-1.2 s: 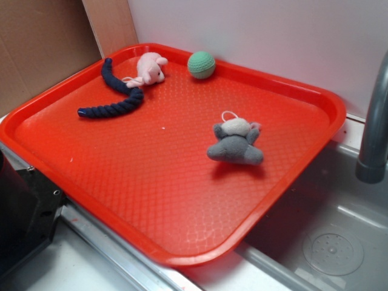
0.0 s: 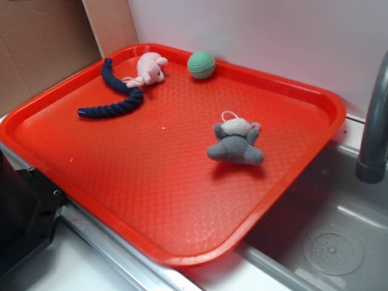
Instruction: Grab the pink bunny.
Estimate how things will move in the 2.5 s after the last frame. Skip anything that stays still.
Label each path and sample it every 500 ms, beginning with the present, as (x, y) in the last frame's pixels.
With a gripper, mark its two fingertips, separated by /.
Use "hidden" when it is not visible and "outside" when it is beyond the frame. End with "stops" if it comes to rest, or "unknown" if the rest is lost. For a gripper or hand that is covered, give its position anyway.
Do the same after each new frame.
pink plush bunny: (149, 70) (149, 70) (149, 70) (149, 69) (141, 69) (134, 70)
robot's right gripper: (43, 8)/(89, 6) (83, 32)/(127, 27) (111, 63)/(151, 60) (132, 74)/(169, 72) (143, 79)/(169, 78) (134, 68)/(159, 69)

